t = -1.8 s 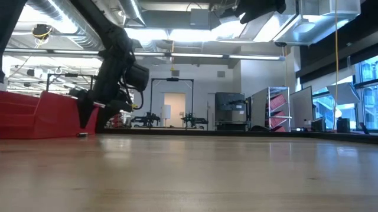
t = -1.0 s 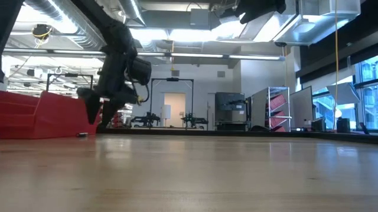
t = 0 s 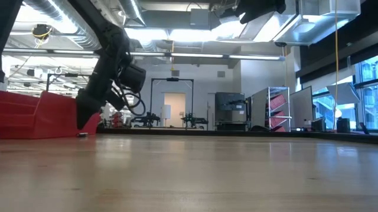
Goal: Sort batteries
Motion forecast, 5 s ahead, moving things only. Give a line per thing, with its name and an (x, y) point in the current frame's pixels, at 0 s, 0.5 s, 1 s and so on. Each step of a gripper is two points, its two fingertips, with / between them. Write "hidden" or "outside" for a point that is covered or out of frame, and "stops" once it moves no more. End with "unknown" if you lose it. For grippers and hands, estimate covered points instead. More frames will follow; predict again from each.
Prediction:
small black battery: (82, 135) (92, 135) (104, 135) (117, 135) (123, 135) (125, 135) (125, 135) (126, 135) (135, 130) (148, 121) (161, 113)
robot's left gripper: (79, 126)/(79, 126) (86, 130)/(86, 130) (110, 115)/(112, 116) (118, 128)/(132, 128) (121, 135)/(132, 135) (122, 135)/(130, 136) (124, 135)/(127, 135) (116, 135)/(129, 136) (123, 134)/(137, 134) (128, 138)/(134, 138) (150, 125)/(151, 125)
robot's right gripper: (237, 16)/(242, 24) (237, 16)/(242, 24) (237, 16)/(242, 24) (237, 16)/(242, 24) (237, 16)/(242, 24) (237, 16)/(242, 24) (237, 16)/(242, 24) (237, 16)/(242, 24) (237, 16)/(242, 24) (237, 16)/(242, 24) (259, 3)/(261, 13)

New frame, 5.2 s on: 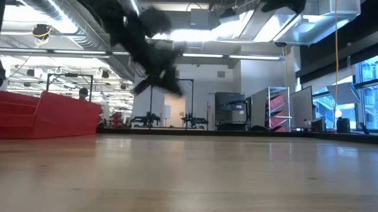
robot's left gripper: (179, 98)/(179, 97) outside outside outside outside outside (221, 2)/outside (219, 11)/outside (218, 15)/(220, 0) stops
robot's right gripper: outside/(264, 11) outside/(228, 10) outside outside outside outside outside outside outside outside outside

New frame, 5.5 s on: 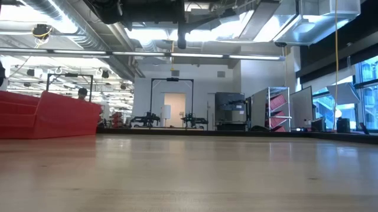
red plastic bin: (46, 116) (46, 116) (47, 116) (49, 116) (50, 116) (50, 116) (51, 116) (52, 116) stops
robot's left gripper: (218, 15)/(220, 0) (222, 16)/(225, 2) (133, 58)/(141, 52) outside outside outside outside outside outside outside outside
robot's right gripper: outside outside (276, 9)/(284, 19) (253, 30)/(257, 36) (251, 29)/(254, 34) (251, 29)/(255, 34) (250, 28)/(255, 35) (250, 28)/(255, 35) (250, 28)/(255, 35) (250, 28)/(255, 35) (247, 24)/(252, 32)

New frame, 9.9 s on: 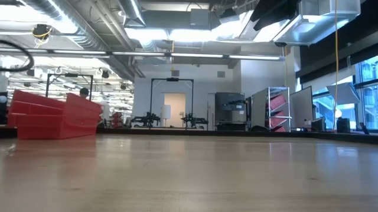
black and copper battery: hidden (28, 77) (121, 108) (308, 136) (363, 141) (363, 141) (363, 141) (363, 141) (363, 141) (363, 141) (359, 141)
robot's left gripper: outside outside (134, 108)/(134, 108) (177, 130)/(177, 130) (181, 121)/(181, 121) (197, 15)/(197, 14) outside (186, 27)/(192, 17) (188, 33)/(193, 23) stops
robot's right gripper: (252, 21)/(256, 30) (259, 7)/(261, 20) (263, 7)/(265, 23) (277, 28)/(279, 43) (282, 49)/(284, 62) (250, 24)/(252, 42) (254, 49)/(261, 60) (329, 109)/(337, 106) (350, 123)/(349, 120) (360, 134)/(360, 134) (366, 143)/(366, 143)

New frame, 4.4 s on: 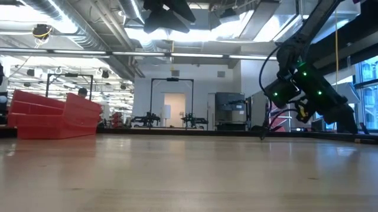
black and copper battery: (363, 141) (359, 141) (355, 141) (355, 141) (353, 141) (355, 141) (342, 129) (336, 95) (346, 69) hidden hidden
robot's right gripper: (358, 134)/(358, 134) (366, 142)/(366, 142) (347, 132)/(347, 132) (356, 131)/(342, 128) (367, 143)/(354, 140) (369, 147)/(366, 146) (348, 136)/(348, 135) (334, 102)/(334, 102) (372, 46)/(371, 47) outside outside

